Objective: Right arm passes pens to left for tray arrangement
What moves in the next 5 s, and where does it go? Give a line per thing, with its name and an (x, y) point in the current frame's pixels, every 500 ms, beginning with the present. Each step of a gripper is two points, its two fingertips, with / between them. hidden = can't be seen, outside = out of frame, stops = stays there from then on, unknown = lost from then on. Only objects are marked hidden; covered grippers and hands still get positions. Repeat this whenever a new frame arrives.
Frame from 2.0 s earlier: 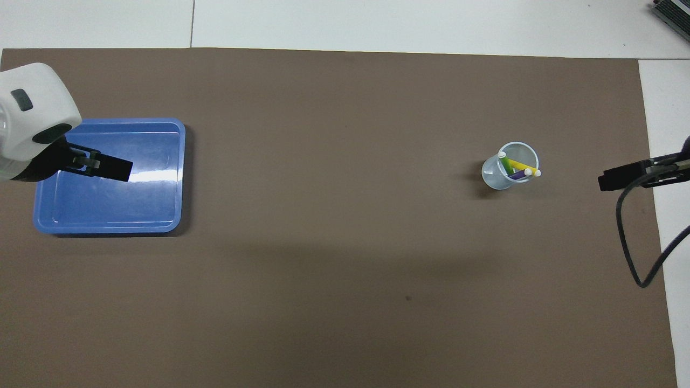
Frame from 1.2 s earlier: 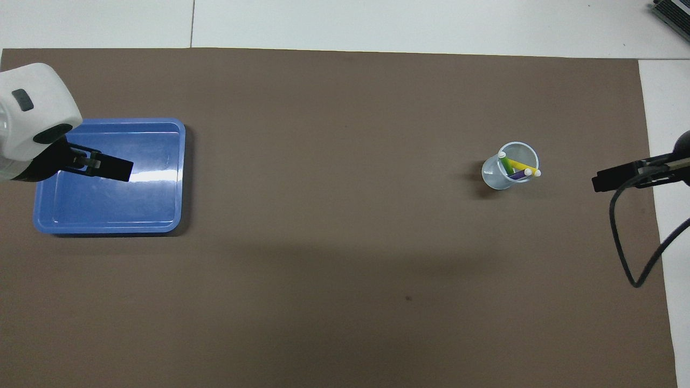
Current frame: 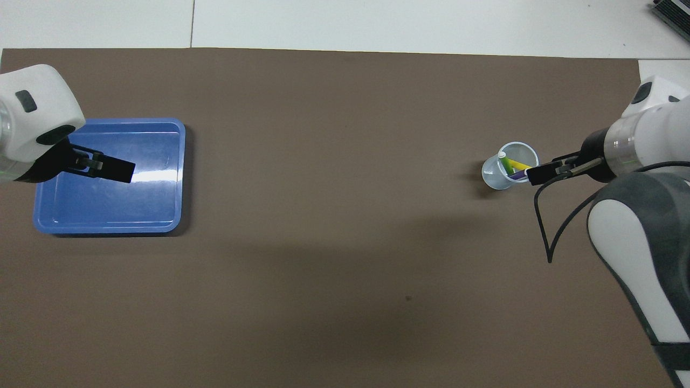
purple pen: (513, 177) (513, 177) (513, 177) (513, 177) (513, 177) (513, 177) (513, 177) (513, 176) (515, 168) (520, 157) (512, 156)
robot's left gripper: (124, 171)/(64, 156) (124, 171)/(64, 156) (125, 171)/(65, 156) (126, 171)/(66, 157) (128, 174)/(68, 159) (128, 174)/(68, 159) (127, 175)/(68, 160) (127, 175)/(68, 160) (128, 175)/(68, 160) (131, 179)/(72, 166) (152, 182)/(99, 186)
robot's right gripper: (577, 161)/(531, 175) (557, 157)/(515, 171) (545, 155)/(506, 168) (538, 158)/(503, 171) (533, 163)/(502, 175) (528, 166)/(507, 174) (528, 168)/(520, 172) (527, 170)/(521, 172) (533, 160)/(526, 163) (543, 144)/(535, 148) (509, 148)/(501, 152)

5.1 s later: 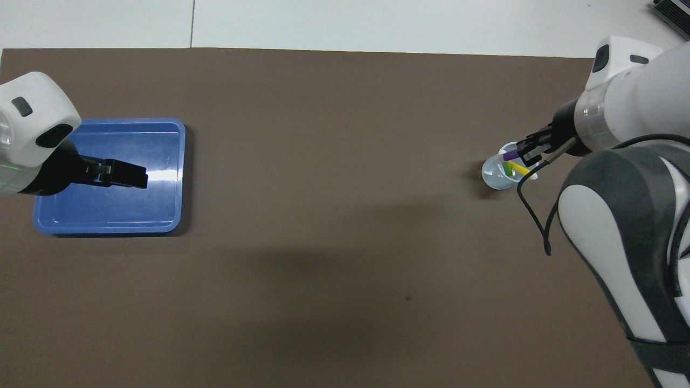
purple pen: (509, 156) (420, 163) (366, 155) (325, 146) (288, 136) (279, 137) (277, 139) (275, 145) (274, 163) (267, 192) (237, 210)
robot's left gripper: (157, 182)/(104, 191) (184, 171)/(148, 211) (206, 143)/(187, 198) (252, 140)/(246, 196) (250, 123)/(250, 184) (280, 123)/(281, 184) (281, 134)/(282, 164) (278, 140)/(278, 151) (280, 149)/(279, 160) (265, 187)/(260, 196) (237, 220)/(230, 225)
robot's right gripper: (495, 152)/(487, 155) (445, 155)/(437, 155) (386, 149)/(378, 144) (335, 134)/(329, 125) (314, 137)/(309, 128) (302, 139)/(298, 129) (302, 143)/(297, 133) (301, 146)/(297, 136) (302, 137)/(302, 136) (328, 163)/(309, 136) (440, 154)/(395, 151)

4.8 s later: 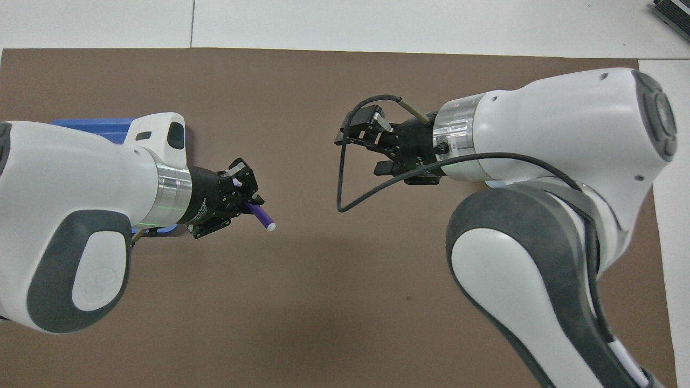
purple pen: (254, 207) (214, 213) (174, 220) (142, 221) (119, 212) (95, 195) (80, 177) (76, 170) (77, 173) stops
green pen: hidden hidden hidden (507, 166) (507, 166) (507, 166) (507, 166) (507, 166) (507, 166) (511, 162) (520, 158)
robot's left gripper: (253, 205)/(247, 212) (199, 227)/(192, 231) (161, 225)/(153, 227) (146, 222)/(138, 223) (118, 216)/(110, 217) (101, 200)/(92, 200) (79, 177)/(71, 177) (84, 173)/(76, 172) (79, 175)/(72, 175) stops
robot's right gripper: (398, 166)/(358, 144) (475, 138)/(431, 152) (506, 125)/(468, 148) (518, 128)/(486, 152) (506, 136)/(482, 153) (509, 137)/(487, 152) (508, 142)/(490, 154) (503, 146)/(494, 152) (501, 147)/(495, 151) (510, 136)/(504, 140) (518, 128)/(511, 133)

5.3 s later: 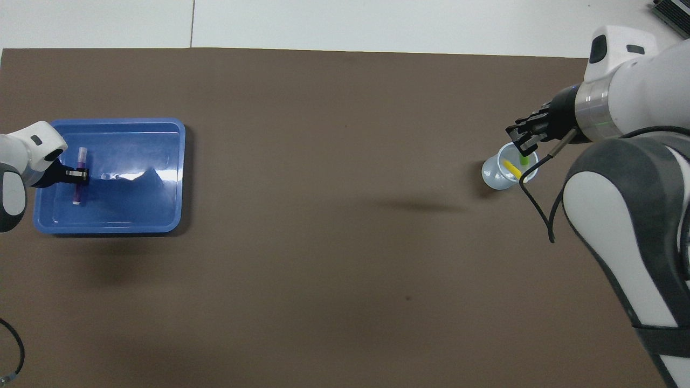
green pen: (524, 157) (481, 176) (444, 184) (405, 194) (372, 198) (343, 204) (335, 207) (313, 209) (313, 209) (309, 210) (303, 210)
robot's left gripper: (83, 179)/(75, 178) (85, 179)/(72, 178) (92, 179)/(63, 178) (92, 177)/(59, 176) (87, 171)/(52, 166) (92, 177)/(52, 168) (129, 184)/(90, 188) (185, 178)/(149, 202) (222, 162)/(200, 207) (235, 152)/(225, 205) (235, 171)/(226, 228)
robot's right gripper: (516, 126)/(509, 132) (470, 143)/(461, 147) (451, 151)/(442, 152) (420, 160)/(410, 158) (388, 168)/(380, 161) (372, 176)/(364, 168) (358, 178)/(350, 170) (347, 182)/(339, 173) stops

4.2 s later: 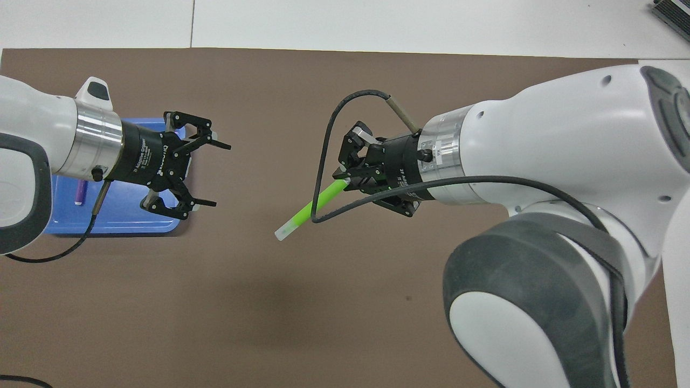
green pen: (312, 209) (306, 210) (300, 211) (296, 211) (295, 209) (293, 208) (292, 208) (292, 209) (292, 206) (291, 202) (285, 203)
robot's left gripper: (224, 148)/(211, 200) (239, 158)/(233, 213) (237, 181)/(223, 236) (211, 179)/(199, 235) (221, 170)/(224, 224) (240, 161)/(261, 208) (204, 167)/(221, 212) (239, 173)/(255, 221) (270, 176)/(287, 222) (282, 188)/(290, 215) (288, 198)/(290, 209)
robot's right gripper: (345, 183)/(338, 174) (346, 183)/(338, 175) (331, 185)/(324, 177) (330, 187)/(323, 179) (330, 188)/(323, 179) (329, 183)/(322, 175) stops

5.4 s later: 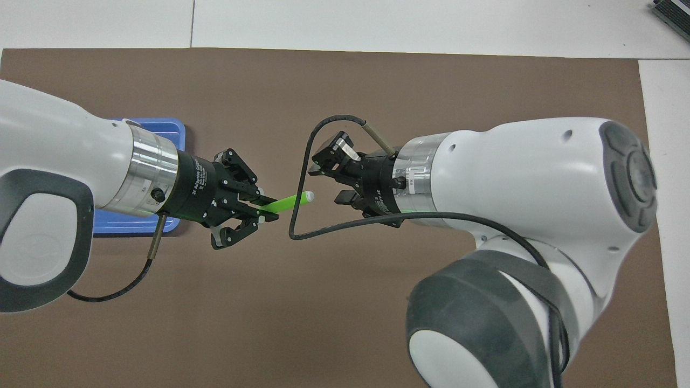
green pen: (275, 207) (254, 235) (245, 256) (183, 234) (147, 201) (128, 179) (119, 171) (118, 174) stops
robot's left gripper: (272, 204)/(272, 215) (246, 225)/(242, 235) (233, 245)/(225, 252) (180, 225)/(170, 227) (153, 193)/(144, 193) (132, 172)/(124, 172) (121, 164)/(113, 164) (124, 170)/(117, 170) stops
robot's right gripper: (336, 194)/(314, 170) (417, 194)/(369, 175) (484, 163)/(436, 168) (527, 153)/(485, 174) (550, 149)/(511, 172) (547, 159)/(512, 178) (544, 163)/(512, 180) (537, 167)/(515, 178) (530, 170)/(520, 175) (528, 172)/(522, 175) (539, 165)/(532, 169)

